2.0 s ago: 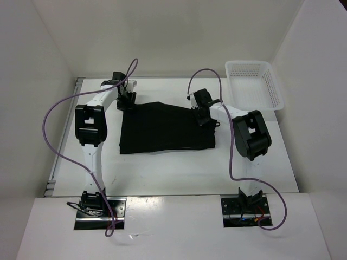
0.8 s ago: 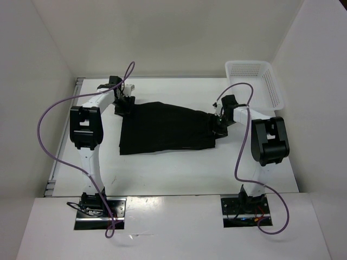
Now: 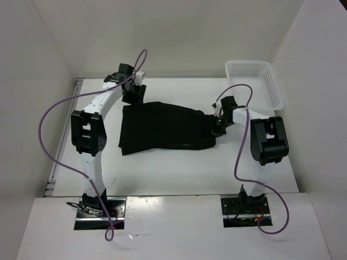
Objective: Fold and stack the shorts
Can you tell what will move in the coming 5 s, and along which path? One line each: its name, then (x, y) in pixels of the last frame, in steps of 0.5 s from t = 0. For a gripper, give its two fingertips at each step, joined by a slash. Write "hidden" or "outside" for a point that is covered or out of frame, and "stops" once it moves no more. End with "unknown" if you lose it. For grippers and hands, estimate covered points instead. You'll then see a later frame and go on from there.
black shorts: (165, 127) (170, 126) (177, 123) (187, 117) (191, 115) (181, 117) (174, 120) stops
robot's left gripper: (134, 104)/(143, 106) (172, 119)/(179, 122) (179, 117)/(186, 121) (147, 110)/(156, 112) (158, 117)/(160, 117) (163, 116)/(163, 116) (161, 116)/(161, 116) (140, 110)/(147, 111) (140, 107)/(149, 108) (148, 111)/(156, 113) (147, 108)/(157, 109)
robot's right gripper: (207, 138)/(207, 138) (208, 129)/(209, 129) (214, 122)/(215, 122) (228, 114)/(228, 114) (225, 108)/(225, 108) (187, 102)/(188, 102) (169, 112)/(169, 112) (161, 121)/(170, 113) (163, 126)/(170, 117) (172, 126)/(177, 116) (164, 130)/(167, 119)

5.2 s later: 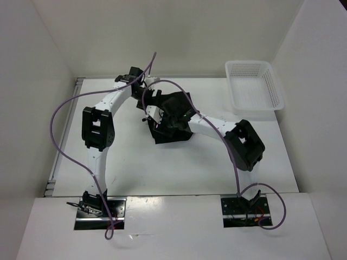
black shorts: (172, 119) (172, 118) (173, 115) (175, 115) (174, 113) stops
robot's left gripper: (150, 112)/(161, 113) (156, 116)/(158, 117) (159, 112)/(159, 112) (165, 99)/(165, 99) (161, 104)/(162, 105) (151, 101)/(162, 103) (137, 105)/(147, 105) (138, 110)/(148, 109) (148, 121)/(158, 121) (148, 121)/(152, 121) (140, 119)/(149, 119)
robot's right gripper: (163, 133)/(166, 122) (164, 128)/(166, 123) (167, 124)/(167, 124) (168, 119)/(168, 119) (169, 123)/(171, 119) (164, 120)/(167, 115) (162, 123)/(165, 117) (162, 121)/(165, 116) (160, 117)/(165, 108) (161, 117)/(166, 110) (162, 120)/(168, 112)

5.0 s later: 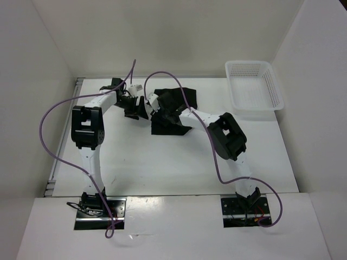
black shorts: (173, 112) (173, 111) (173, 111) (173, 111) (173, 112) (173, 112) (173, 112) (173, 112) (175, 113) (179, 115) (182, 115)
robot's left gripper: (140, 119)/(148, 118) (142, 119)/(152, 119) (153, 121)/(156, 121) (154, 121)/(156, 121) (146, 120)/(150, 119) (151, 114)/(161, 115) (153, 116)/(164, 118) (158, 120)/(160, 121) (155, 119)/(155, 119) (157, 120)/(158, 120) (156, 123)/(157, 123)
robot's right gripper: (162, 120)/(168, 113) (166, 116)/(166, 116) (164, 110)/(164, 110) (154, 111)/(154, 111) (150, 124)/(155, 117) (181, 117)/(192, 111) (186, 126)/(196, 122) (184, 129)/(194, 128) (194, 128)/(194, 128) (199, 132)/(203, 131) (201, 112)/(203, 110)

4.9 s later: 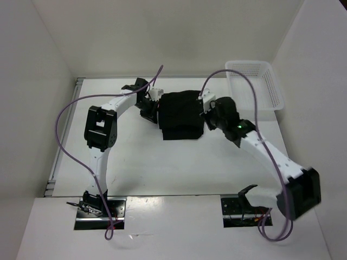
robot's left gripper: (156, 123)/(157, 123) (155, 123)/(156, 123) (152, 103)/(159, 105) (161, 103)/(169, 106) (158, 107)/(165, 109) (158, 107)/(166, 109) (157, 101)/(167, 104) (156, 92)/(168, 96) (146, 94)/(158, 97) (110, 88)/(125, 89) (96, 98)/(112, 97)
robot's right gripper: (203, 120)/(205, 118) (183, 119)/(183, 119) (183, 123)/(183, 123) (179, 125)/(179, 125) (175, 130)/(175, 130) (179, 135)/(179, 135) (177, 124)/(177, 124) (166, 119)/(166, 119) (163, 125)/(163, 125) (215, 67)/(227, 61) (239, 92)/(252, 88)

